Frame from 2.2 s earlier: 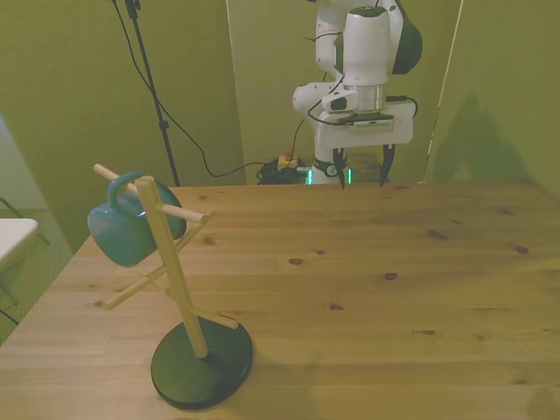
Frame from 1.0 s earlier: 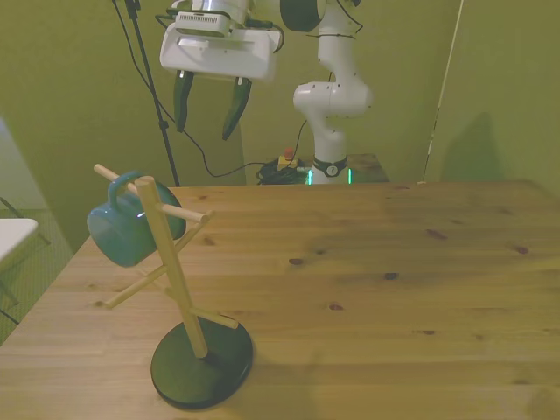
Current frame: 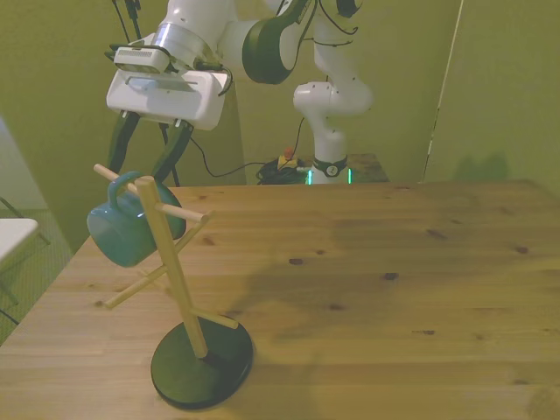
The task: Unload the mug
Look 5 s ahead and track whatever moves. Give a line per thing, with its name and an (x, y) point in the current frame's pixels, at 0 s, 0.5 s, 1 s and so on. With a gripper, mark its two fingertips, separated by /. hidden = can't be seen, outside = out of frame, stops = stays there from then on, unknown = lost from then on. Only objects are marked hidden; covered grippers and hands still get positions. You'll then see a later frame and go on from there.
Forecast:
blue enamel mug: (136, 222) (136, 222) (136, 222) (136, 222) (132, 223) (125, 225) (114, 228) (114, 223) (112, 214) (110, 203) (102, 189)
wooden mug tree with dark base: (181, 296) (181, 296) (181, 296) (181, 296) (181, 296) (177, 296) (169, 295) (167, 295) stops
gripper: (118, 170)/(156, 180) (110, 187)/(148, 199) (92, 202)/(130, 216) (82, 215)/(119, 231) (91, 214)/(121, 225) (105, 215)/(118, 220) (121, 211)/(122, 211) (126, 204)/(127, 204) (119, 187)/(120, 187) (115, 173)/(115, 173) (104, 158)/(104, 158)

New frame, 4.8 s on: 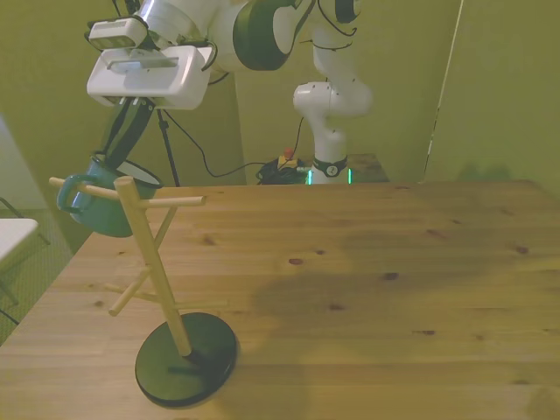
blue enamel mug: (110, 196) (88, 178) (163, 155) (293, 154) (308, 203) (310, 235) (309, 240) (308, 240) (301, 238) stops
gripper: (109, 165)/(110, 165) (85, 149)/(85, 149) (109, 126)/(109, 126) (276, 137)/(277, 137) (305, 192)/(305, 192) (291, 220)/(291, 220) (291, 225)/(291, 225) (289, 228)/(290, 227) (280, 228)/(284, 228) (264, 201)/(285, 199) (261, 159)/(302, 156)

